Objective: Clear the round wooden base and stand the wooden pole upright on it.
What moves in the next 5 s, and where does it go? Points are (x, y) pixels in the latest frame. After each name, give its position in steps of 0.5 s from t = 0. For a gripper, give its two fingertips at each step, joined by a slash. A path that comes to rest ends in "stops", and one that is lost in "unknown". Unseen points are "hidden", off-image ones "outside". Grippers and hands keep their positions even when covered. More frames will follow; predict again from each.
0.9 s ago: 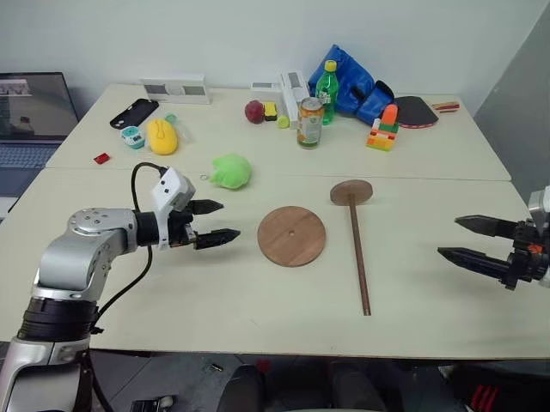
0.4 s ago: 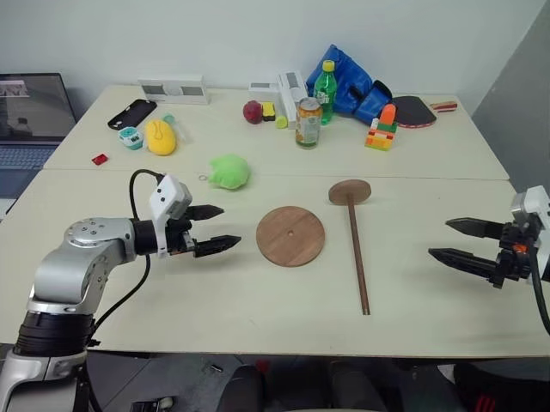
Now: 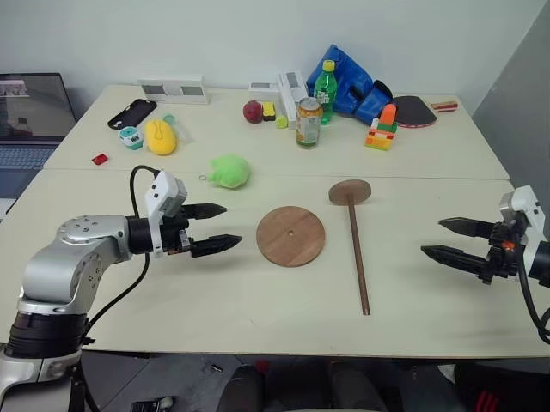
wooden pole with round top: (355, 232) (355, 232) (354, 230) (354, 228) (350, 227) (348, 227) (347, 212) (345, 151) (306, 124) (277, 145) (277, 151)
left gripper: (228, 209)/(243, 238) (253, 215)/(260, 251) (260, 226)/(264, 264) (265, 235)/(266, 274) (262, 236)/(264, 275) (261, 236)/(263, 275) (251, 230)/(255, 268) (222, 223)/(232, 257) (207, 221)/(220, 258) (220, 225)/(230, 263) (218, 228)/(226, 266)
right gripper: (437, 222)/(420, 248) (431, 210)/(410, 233) (388, 221)/(376, 232) (347, 230)/(347, 231) (333, 227)/(338, 227) (331, 229)/(335, 228) (334, 216)/(337, 217) (335, 165)/(333, 168) (299, 147)/(293, 156) (272, 165)/(266, 173) (271, 170)/(266, 177)

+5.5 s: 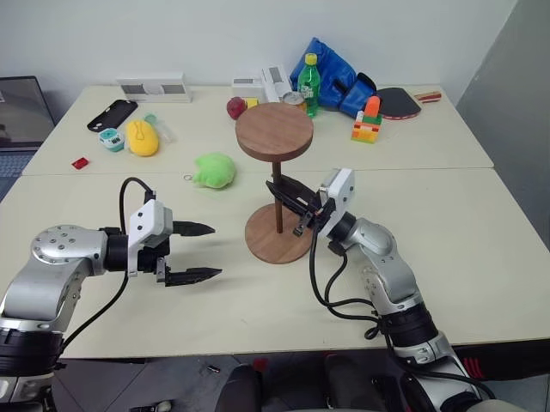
left gripper: (216, 231)/(223, 270) (215, 231)/(222, 270) (218, 230)/(224, 269) (219, 227)/(226, 267) (219, 226)/(226, 266) (219, 225)/(226, 265) (219, 225)/(226, 264) (220, 224)/(228, 264) (221, 224)/(229, 264) (227, 217)/(236, 257) (206, 209)/(222, 243)
right gripper: (271, 174)/(266, 182) (271, 174)/(266, 181) (268, 175)/(263, 182) (265, 175)/(259, 183) (267, 176)/(261, 184) (269, 176)/(263, 184) (272, 177)/(266, 184) (272, 177)/(266, 184) (272, 178)/(265, 185) (282, 203)/(266, 223) (350, 207)/(335, 236)

